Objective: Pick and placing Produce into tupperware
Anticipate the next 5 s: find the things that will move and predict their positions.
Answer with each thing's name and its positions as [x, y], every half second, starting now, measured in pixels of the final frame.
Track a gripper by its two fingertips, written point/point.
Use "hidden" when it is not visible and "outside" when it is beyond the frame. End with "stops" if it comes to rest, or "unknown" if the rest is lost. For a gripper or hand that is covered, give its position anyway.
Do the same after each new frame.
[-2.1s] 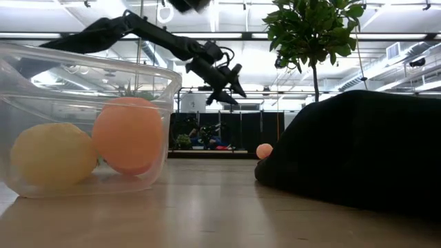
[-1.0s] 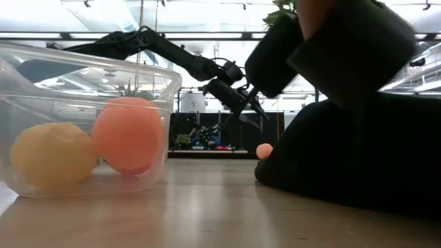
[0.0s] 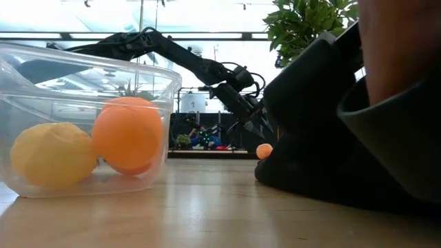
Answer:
robot's left gripper: [265, 137]/[273, 131] [267, 135]/[272, 131] [270, 132]/[270, 132] [263, 139]/[263, 139] [265, 147]/[265, 147] [270, 120]/[270, 120] [280, 125]/[280, 125] [284, 127]/[284, 127] [291, 139]/[291, 139] [277, 130]/[277, 130] [288, 143]/[288, 143]

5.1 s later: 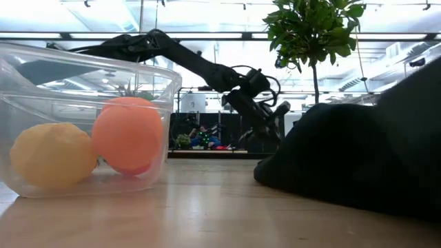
robot's left gripper: [285, 143]/[285, 143] [280, 110]/[280, 110] [232, 62]/[232, 61] outside outside outside outside outside [124, 11]/[124, 11] stops

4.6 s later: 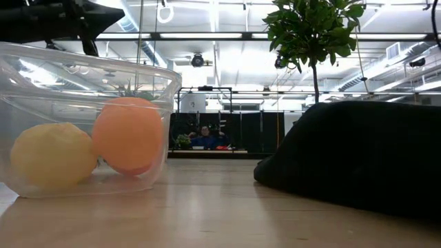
robot's left gripper: [124, 12]/[124, 11] [125, 14]/[125, 14] [125, 19]/[125, 18] [125, 18]/[125, 17] [125, 17]/[125, 17] [125, 20]/[125, 19] [125, 22]/[125, 21] [125, 22]/[125, 22] [125, 22]/[125, 21] [125, 23]/[125, 21] [126, 26]/[126, 25]
robot's right gripper: outside outside outside outside outside outside outside outside outside [395, 38]/[397, 39] [394, 76]/[404, 79]

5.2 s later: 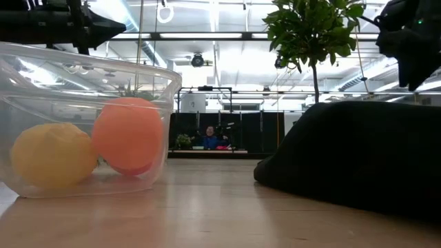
robot's right gripper: [402, 87]/[412, 90] [408, 88]/[419, 92] [403, 75]/[411, 82] [418, 93]/[428, 100] [426, 101]/[436, 106] [440, 104]/outside outside [426, 107]/[424, 109] [400, 115]/[401, 114] [383, 128]/[389, 126] [385, 143]/[392, 138]

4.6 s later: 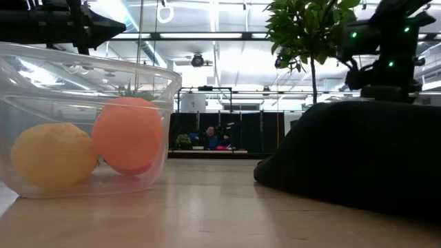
robot's right gripper: [385, 133]/[391, 130] [385, 143]/[393, 138] [381, 151]/[395, 140] [379, 157]/[394, 147] [376, 162]/[390, 152] [377, 162]/[389, 153] [379, 161]/[388, 154] [385, 155]/[394, 149] [393, 147]/[400, 143] [408, 139]/[410, 138] [347, 32]/[348, 55]

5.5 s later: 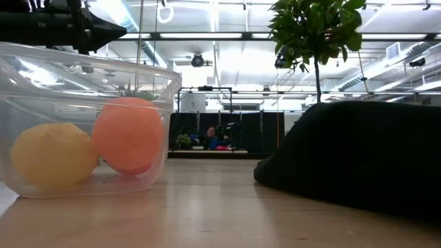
peach: hidden hidden [127, 15] [119, 27] [115, 34] [112, 61] [88, 122] [83, 135] stops
robot's right gripper: outside outside outside/[142, 9] [110, 26]/[122, 52] [110, 28]/[123, 55] [109, 25]/[123, 55] [108, 23]/[124, 56] [126, 18]/[126, 20] outside outside outside

